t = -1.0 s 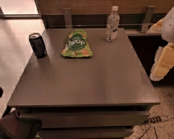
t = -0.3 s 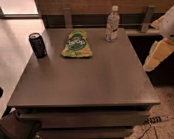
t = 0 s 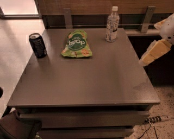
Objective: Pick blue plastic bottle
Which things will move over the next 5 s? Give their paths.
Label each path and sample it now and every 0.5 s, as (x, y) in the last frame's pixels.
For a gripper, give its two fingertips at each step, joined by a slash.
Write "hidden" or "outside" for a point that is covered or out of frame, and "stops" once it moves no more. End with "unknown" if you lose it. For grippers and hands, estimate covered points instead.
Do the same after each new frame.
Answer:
robot gripper: (141, 63)/(155, 26) (134, 50)/(153, 18) (128, 38)/(154, 12) (126, 36)/(152, 11) (123, 35)/(150, 12) (114, 32)/(139, 14) (109, 28)/(130, 13) (104, 28)/(123, 15) (102, 27)/(119, 15) (103, 25)/(112, 17) (103, 23)/(110, 17)

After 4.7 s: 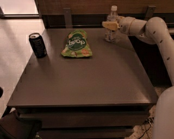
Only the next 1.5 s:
clear plastic bottle with white cap: (112, 25) (111, 23) (111, 21) (110, 20)
robot gripper: (103, 24)/(110, 18) (103, 23)/(110, 16) (103, 21)/(109, 15) (103, 20)/(109, 14)

